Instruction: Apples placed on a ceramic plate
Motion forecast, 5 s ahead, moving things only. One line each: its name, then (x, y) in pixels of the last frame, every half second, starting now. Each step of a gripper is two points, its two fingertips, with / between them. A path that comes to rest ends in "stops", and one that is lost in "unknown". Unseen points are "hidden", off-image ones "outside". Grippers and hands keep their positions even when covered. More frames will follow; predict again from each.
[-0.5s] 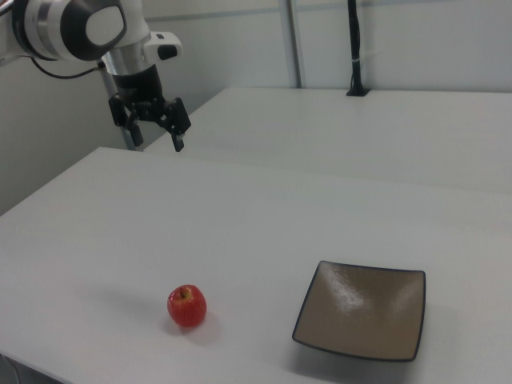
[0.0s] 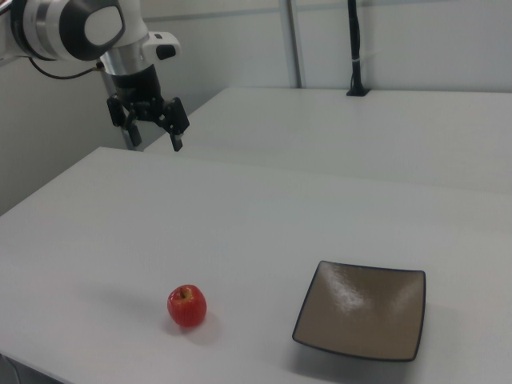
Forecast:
red apple: (187, 306) (187, 306) (187, 306) (187, 306) (187, 306) (187, 306) (187, 306) (187, 306) (188, 306) (187, 299) (183, 255)
gripper: (178, 149)/(140, 144) (178, 149)/(141, 144) (178, 151)/(141, 147) (180, 165)/(141, 162) (184, 195)/(138, 196) (181, 238)/(134, 241) (201, 275)/(156, 284) (209, 293)/(167, 306) (206, 301)/(166, 315) (206, 306)/(173, 317) (209, 280)/(176, 291)

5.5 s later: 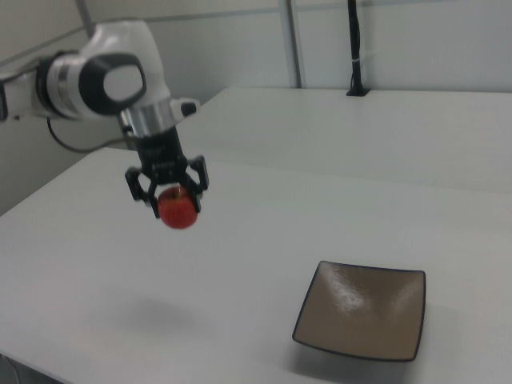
red apple: (178, 208) (210, 201) (262, 220) (329, 258) (355, 289) (359, 298) stops
gripper: (197, 209)/(162, 215) (220, 192)/(183, 195) (290, 219)/(251, 220) (356, 260)/(317, 263) (376, 296)/(338, 299) (382, 302)/(339, 305) (380, 269)/(332, 272) (318, 186)/(276, 180) (239, 139)/(205, 125) (195, 134)/(163, 123) (181, 147)/(147, 142)

